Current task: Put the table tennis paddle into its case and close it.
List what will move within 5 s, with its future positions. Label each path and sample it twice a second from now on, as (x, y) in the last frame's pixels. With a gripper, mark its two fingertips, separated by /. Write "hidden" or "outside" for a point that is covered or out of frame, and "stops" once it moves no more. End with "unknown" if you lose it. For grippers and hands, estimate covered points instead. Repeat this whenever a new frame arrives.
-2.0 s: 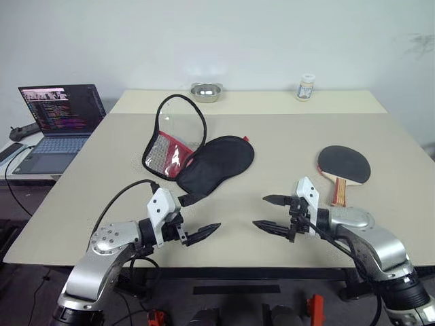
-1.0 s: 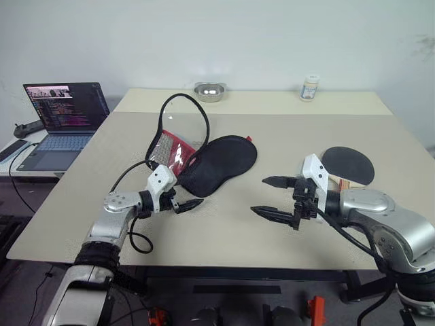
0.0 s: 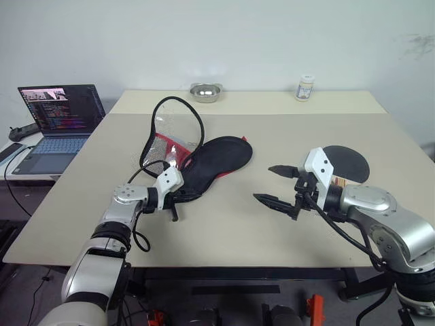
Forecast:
black and red paddle case: (194, 152) (220, 158) (226, 160) (222, 164) (221, 164) (216, 164) (212, 164) (215, 162) (241, 168) (247, 169) (247, 171)
table tennis paddle: (343, 170) (347, 172) (347, 172) (343, 170) (343, 170) (338, 168) (334, 167) stops
blue and white plush zipper charm: hidden (189, 141) (196, 141) (193, 142) (192, 142) (188, 143) (183, 143) (184, 143) (205, 147) (214, 147) (215, 147)
left gripper: (202, 195)/(200, 192) (244, 199)/(242, 196) (258, 200)/(256, 197) (246, 204)/(238, 183) (204, 181)/(193, 160) (194, 183)/(187, 160) (186, 201)/(183, 173) (192, 206)/(190, 178) (205, 203)/(205, 175) (207, 200)/(207, 173) (210, 202)/(209, 175)
right gripper: (253, 194)/(268, 168) (269, 188)/(285, 163) (276, 191)/(292, 166) (273, 181)/(292, 161) (259, 183)/(279, 174) (240, 190)/(256, 180) (239, 190)/(246, 181) (255, 180)/(256, 177) (282, 185)/(283, 182) (288, 187)/(290, 184) (298, 168)/(323, 149)

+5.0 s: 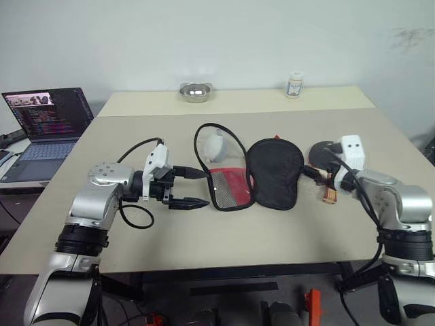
black and red paddle case: (247, 171) (247, 171) (246, 171) (245, 173) (243, 173) (241, 173) (239, 173) (239, 173) (239, 173) (242, 173) (251, 174)
table tennis paddle: (333, 166) (333, 166) (331, 166) (324, 164) (304, 159) (283, 155) (272, 157) (269, 164) (268, 167) (271, 168) (275, 168)
left gripper: (210, 202)/(209, 175) (222, 200)/(221, 171) (222, 198)/(222, 170) (222, 200)/(221, 172) (221, 199)/(219, 172) (219, 199)/(217, 171) (217, 199)/(216, 172) (217, 200)/(215, 173) (217, 198)/(214, 172) (194, 188)/(189, 173) (196, 184)/(195, 182)
right gripper: (298, 168)/(323, 149) (318, 176)/(336, 160) (317, 179)/(333, 170) (319, 179)/(328, 174) (301, 177)/(309, 172) (283, 175)/(290, 171) (271, 176)/(278, 172) (266, 180)/(274, 174) (260, 173)/(277, 158) (263, 181)/(283, 162) (285, 186)/(301, 163)

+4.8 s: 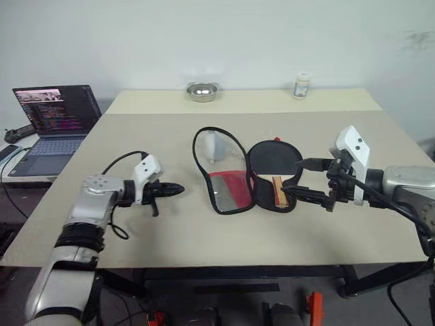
black and red paddle case: (246, 174) (258, 174) (270, 173) (274, 173) (271, 173) (267, 172) (250, 174) (239, 190) (248, 206) (250, 210) (251, 212)
table tennis paddle: (275, 168) (275, 168) (274, 167) (275, 167) (272, 167) (268, 166) (251, 168) (240, 183) (248, 198) (251, 202) (251, 203)
blue and white plush zipper charm: (215, 147) (214, 146) (214, 145) (215, 145) (212, 145) (208, 146) (203, 147) (204, 147) (212, 159) (214, 162) (214, 162)
left gripper: (185, 190)/(184, 187) (212, 177)/(211, 174) (239, 164)/(238, 162) (227, 165)/(226, 163) (221, 167)/(220, 165) (215, 174)/(214, 172) (206, 189)/(205, 187) (204, 212)/(203, 210) (204, 224)/(204, 222) stops
right gripper: (280, 189)/(295, 164) (292, 182)/(310, 161) (304, 175)/(324, 159) (292, 178)/(310, 172) (280, 182)/(294, 180) (275, 181)/(282, 180) (258, 184)/(261, 183) (247, 200)/(250, 199) (257, 216)/(261, 215) (268, 219)/(275, 213) (277, 220)/(289, 207)

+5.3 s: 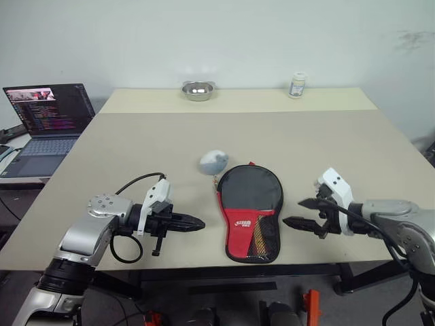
blue and white plush zipper charm: (214, 162) (213, 162) (213, 162) (213, 162) (220, 153) (226, 142) hidden (303, 161) (306, 172) stops
left gripper: (205, 225)/(205, 223) (211, 209)/(208, 202) (217, 191)/(209, 178) (222, 173)/(210, 153) (225, 160)/(219, 151) (230, 146)/(224, 141) (270, 154)/(269, 148) (299, 169)/(304, 160) (300, 180)/(306, 164) (285, 176)/(275, 153) (261, 181)/(244, 164)
right gripper: (282, 220)/(298, 203) (257, 209)/(271, 189) (241, 208)/(256, 188) (225, 206)/(241, 188) (227, 209)/(242, 190) (231, 214)/(244, 195) (233, 220)/(246, 200) (233, 223)/(246, 203) (231, 225)/(244, 205) (226, 224)/(240, 203) (256, 200)/(273, 182)

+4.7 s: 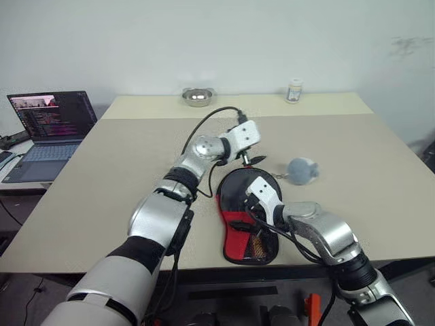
black and red paddle case: (250, 215) (252, 214) (253, 214) (253, 214) (253, 214) (259, 215) (266, 218) (268, 220) (268, 220) (267, 219) (262, 217)
table tennis paddle: (251, 206) (252, 204) (254, 204) (254, 204) (254, 204) (260, 206) (267, 210) (270, 212) (269, 211) (268, 211) (264, 208)
blue and white plush zipper charm: (302, 171) (304, 170) (306, 171) (306, 171) (307, 173) (330, 207) (326, 250) (323, 266) (322, 261) (313, 257) (312, 257)
left gripper: (266, 157)/(239, 145) (257, 198)/(247, 177) (254, 214)/(251, 190) (255, 213)/(251, 189) (256, 213)/(251, 188) (261, 214)/(257, 190) (266, 217)/(262, 192) (268, 218)/(264, 193) (267, 218)/(263, 192) (266, 217)/(262, 192) (260, 208)/(254, 183)
right gripper: (228, 223)/(242, 202) (274, 184)/(294, 168) (294, 163)/(316, 155) (297, 163)/(313, 161) (303, 169)/(311, 167) (326, 202)/(334, 200) (318, 250)/(326, 243) (315, 268)/(322, 259) (314, 261)/(322, 251) (313, 264)/(324, 237) (292, 176)/(311, 168)

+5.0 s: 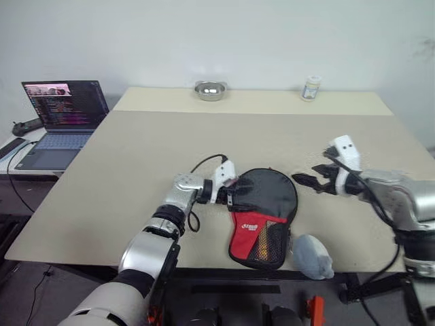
black and red paddle case: (262, 217) (259, 216) (251, 214) (246, 213) (249, 213) (252, 213) (253, 213) (254, 214) (254, 214) (257, 215) (260, 215)
table tennis paddle: (264, 208) (261, 206) (252, 205) (247, 204) (249, 204) (252, 204) (253, 204) (254, 205) (254, 206) (257, 206) (260, 206)
blue and white plush zipper charm: (312, 257) (308, 253) (296, 247) (292, 244) (296, 245) (298, 246) (300, 250) (300, 255) (304, 240) (313, 249) (314, 297)
left gripper: (260, 208)/(254, 183) (245, 203)/(241, 176) (243, 201)/(238, 176) (244, 202)/(240, 177) (249, 203)/(244, 179) (254, 208)/(250, 184) (256, 212)/(253, 188) (257, 213)/(254, 189) (257, 214)/(254, 189) (260, 214)/(256, 190) (263, 214)/(258, 190)
right gripper: (292, 176)/(311, 168) (278, 179)/(289, 177) (265, 174)/(272, 173) (256, 170)/(262, 169) (255, 164)/(269, 158) (276, 180)/(296, 168) (288, 223)/(309, 209) (287, 248)/(306, 234) (293, 234)/(305, 224) (303, 242)/(311, 233) (302, 290)/(312, 277)

